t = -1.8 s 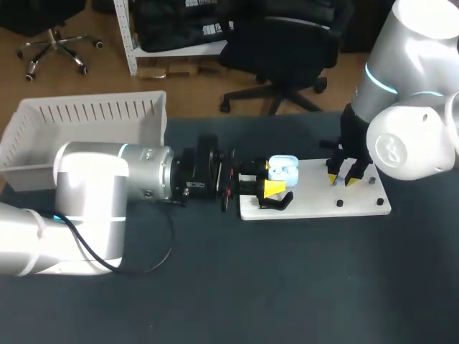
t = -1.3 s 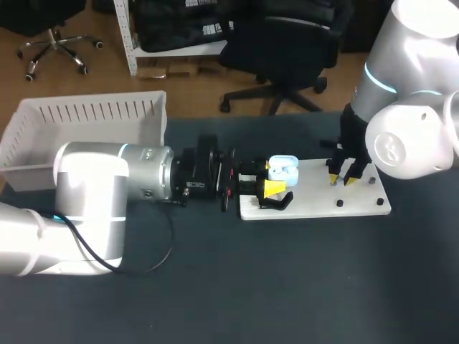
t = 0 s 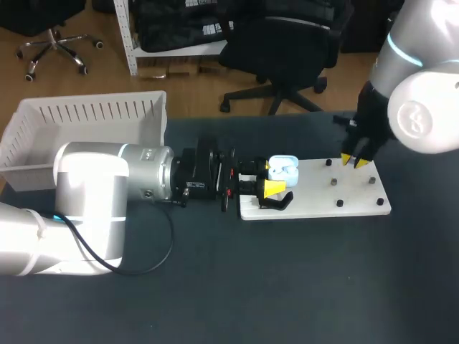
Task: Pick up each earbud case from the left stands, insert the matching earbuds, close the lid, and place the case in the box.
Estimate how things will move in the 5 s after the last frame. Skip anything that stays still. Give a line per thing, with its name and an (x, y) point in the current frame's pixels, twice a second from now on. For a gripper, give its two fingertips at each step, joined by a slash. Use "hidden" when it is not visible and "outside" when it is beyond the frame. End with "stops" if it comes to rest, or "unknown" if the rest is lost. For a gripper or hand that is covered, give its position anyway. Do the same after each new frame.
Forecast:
light blue earbud: (352, 161) (343, 141) (332, 134) (318, 140) (302, 143) (285, 154) (276, 159) stops
robot's right gripper: (349, 164)/(356, 166) (352, 136)/(361, 138) (327, 146)/(337, 148) (321, 143)/(331, 144) (285, 150)/(295, 148) (276, 163)/(286, 161) (273, 164)/(283, 162) (277, 167)/(286, 163) (275, 167)/(284, 164) stops

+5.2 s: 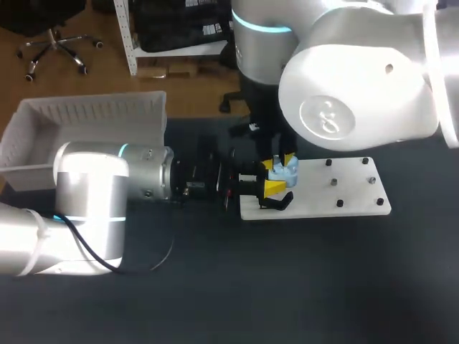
robot's right gripper: (274, 166)/(283, 164) (275, 166)/(284, 164) (274, 168)/(283, 166) (277, 169)/(286, 167) (278, 168)/(287, 166) (277, 169)/(285, 167) (276, 169)/(285, 166) (276, 170)/(285, 168) (276, 172)/(285, 169) (264, 167)/(291, 159) (291, 134)/(342, 137)

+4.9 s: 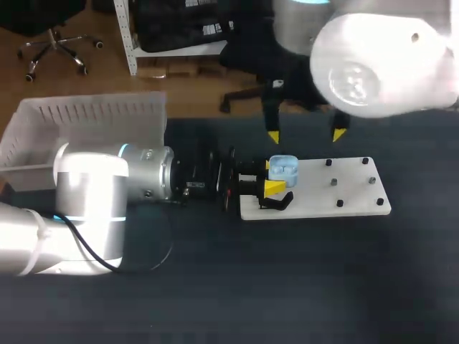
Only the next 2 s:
light blue earbud case: (283, 171) (283, 172) (283, 173) (259, 159) (218, 133)
robot's left gripper: (285, 173)/(285, 183) (285, 173)/(285, 183) (285, 173)/(285, 183) (285, 173)/(285, 183) (228, 136)/(229, 145)
robot's right gripper: (282, 140)/(334, 138) (304, 142)/(353, 152) (294, 159)/(344, 166) (301, 147)/(352, 155) (332, 138)/(384, 153)

